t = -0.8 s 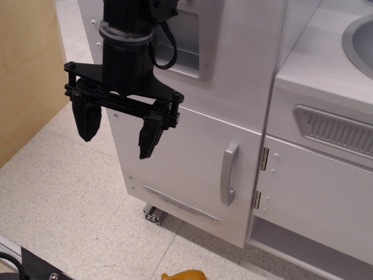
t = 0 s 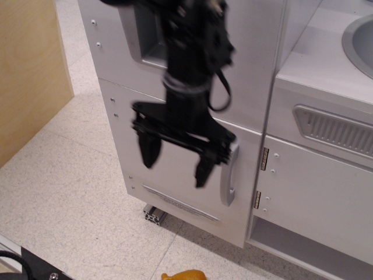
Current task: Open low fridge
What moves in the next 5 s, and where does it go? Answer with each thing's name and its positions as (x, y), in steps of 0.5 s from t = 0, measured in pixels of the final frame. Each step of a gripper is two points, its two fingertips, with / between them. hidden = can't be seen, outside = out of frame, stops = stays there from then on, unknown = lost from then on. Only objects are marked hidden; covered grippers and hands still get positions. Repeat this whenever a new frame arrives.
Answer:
white fridge door with handle: (183, 161) (183, 161) (183, 161) (183, 161) (181, 163) (179, 166) (178, 168) (178, 168) (178, 168) (175, 171) (167, 178)
black robot gripper: (149, 167)/(199, 187) (192, 181)/(237, 198) (204, 178)/(246, 193) (208, 173)/(242, 186) (198, 174)/(226, 186) (185, 176)/(208, 187) (179, 162)/(207, 175) (188, 133)/(232, 149) (217, 135)/(259, 154) (231, 146)/(272, 167) (209, 160)/(249, 178)

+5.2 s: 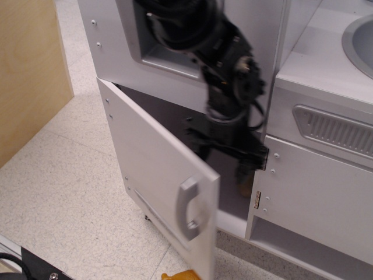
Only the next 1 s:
white fridge door with handle: (163, 181) (126, 191) (89, 201)
black robot gripper: (200, 165)/(240, 183) (152, 180)/(187, 202) (103, 195)/(135, 221)

